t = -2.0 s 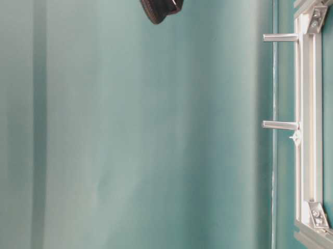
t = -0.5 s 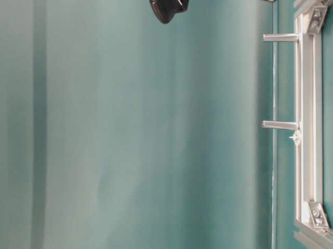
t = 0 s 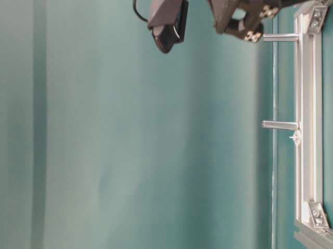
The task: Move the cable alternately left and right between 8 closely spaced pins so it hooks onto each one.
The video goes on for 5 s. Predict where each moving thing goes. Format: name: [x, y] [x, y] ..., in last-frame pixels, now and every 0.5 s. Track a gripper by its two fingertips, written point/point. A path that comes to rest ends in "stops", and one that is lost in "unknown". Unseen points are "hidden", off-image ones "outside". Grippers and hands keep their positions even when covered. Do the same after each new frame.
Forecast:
robot's right gripper: outside [323, 32]/[324, 18] [324, 98]/[326, 83] outside outside outside outside outside outside outside outside

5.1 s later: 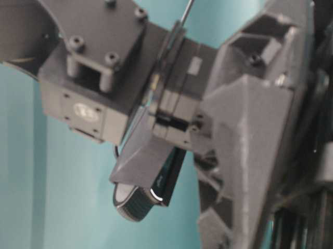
robot's right gripper: outside outside outside outside outside outside [319, 181]/[320, 165] [317, 233]/[319, 217] outside/[316, 243] outside outside

